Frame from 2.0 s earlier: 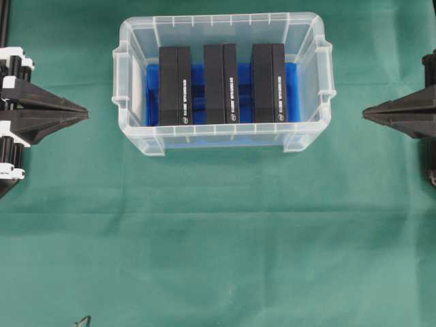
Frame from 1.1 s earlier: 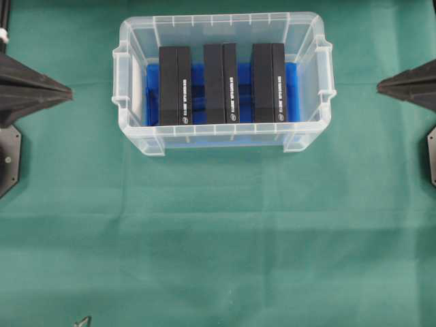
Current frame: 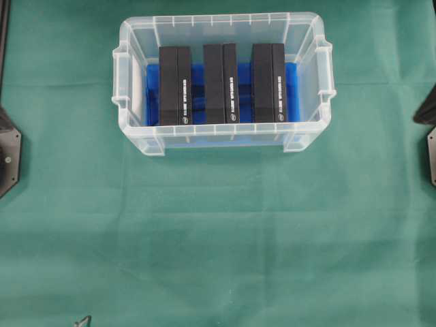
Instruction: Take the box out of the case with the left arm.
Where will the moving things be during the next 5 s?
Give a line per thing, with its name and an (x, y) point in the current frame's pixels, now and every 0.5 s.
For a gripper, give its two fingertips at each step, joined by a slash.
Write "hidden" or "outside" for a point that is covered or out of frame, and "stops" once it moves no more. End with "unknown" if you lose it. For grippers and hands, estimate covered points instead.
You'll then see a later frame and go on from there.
robot's left gripper: (7, 121)/(7, 126) outside outside outside outside outside outside/(18, 64) outside/(15, 65) outside/(42, 65) (58, 56)/(110, 61) (126, 48)/(178, 53)
robot's right gripper: (428, 125)/(428, 123) outside outside stops

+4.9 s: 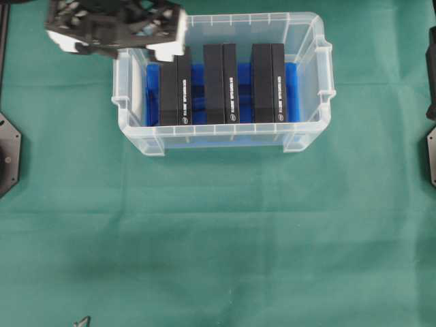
robot's left gripper: (116, 48)/(168, 54) (186, 48)/(236, 54) (209, 58)/(259, 66) (209, 59)/(259, 67) (209, 59)/(259, 67) (208, 61)/(258, 68) (208, 68)/(255, 74) (204, 74)/(249, 79) (198, 72)/(241, 77) (206, 74)/(249, 76) (205, 78)/(247, 81)

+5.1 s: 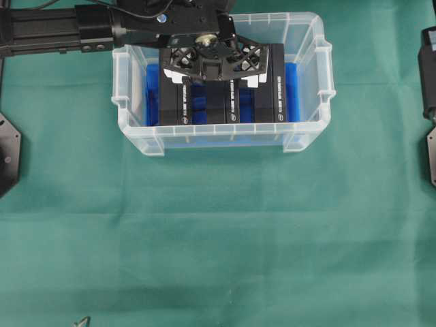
black RealSense box: (221, 86) (220, 86) (220, 85) (224, 76) (220, 66) (217, 57) (218, 60) (218, 63) (219, 72) (224, 153) (219, 225)
robot's left gripper: (205, 78)/(247, 81) (210, 84)/(244, 85) (208, 84)/(242, 85) (210, 64)/(249, 65) (199, 28)/(243, 26) (196, 28)/(240, 26) (196, 27)/(240, 26) (196, 27)/(240, 26) (199, 41)/(243, 40) (206, 131)/(252, 131) (191, 217)/(240, 216)

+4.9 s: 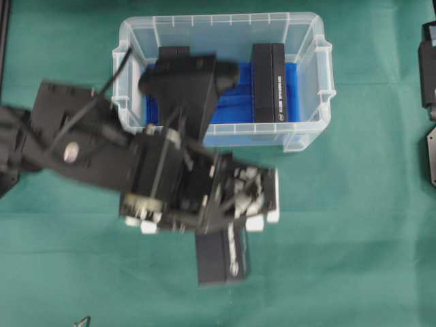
black RealSense box: (220, 224) (217, 226) (210, 227) (205, 221) (204, 217) (205, 216) stops
robot's left gripper: (195, 203)/(243, 202) (191, 213)/(239, 212) (191, 216)/(235, 216) (188, 214)/(228, 214) (190, 208)/(225, 207) (189, 210)/(223, 210) (185, 207)/(230, 207) (187, 200)/(235, 203) (191, 182)/(243, 188) (163, 177)/(216, 184) (82, 172)/(133, 180)

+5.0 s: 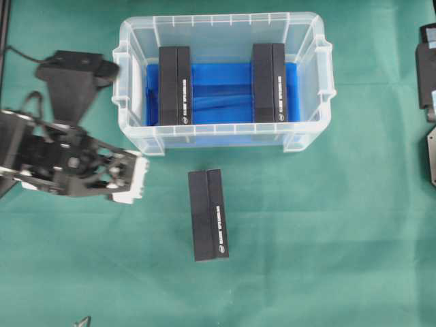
robot's left gripper: (82, 172)/(133, 180) (47, 168)/(96, 176) (37, 122)/(84, 127) (33, 82)/(80, 86) (34, 81)/(81, 84) (64, 75)/(110, 80) (118, 62)/(166, 69) (156, 65)/(204, 74) (156, 64)/(203, 73) (153, 66)/(201, 75) (151, 67)/(199, 76)

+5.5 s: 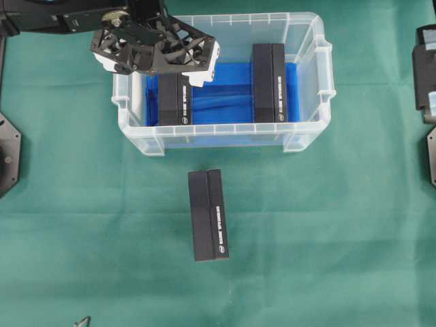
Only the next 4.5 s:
black RealSense box: (175, 88) (175, 88) (175, 88) (178, 88) (178, 88) (177, 87) (173, 82) (167, 71) (161, 59) (157, 52)
robot's left gripper: (153, 67)/(201, 76) (155, 75)/(201, 84) (156, 86)/(200, 92) (159, 89)/(202, 95) (159, 83)/(202, 87) (163, 83)/(197, 86) (162, 87)/(196, 89) (150, 69)/(188, 69) (130, 28)/(174, 26) (129, 23)/(173, 20)

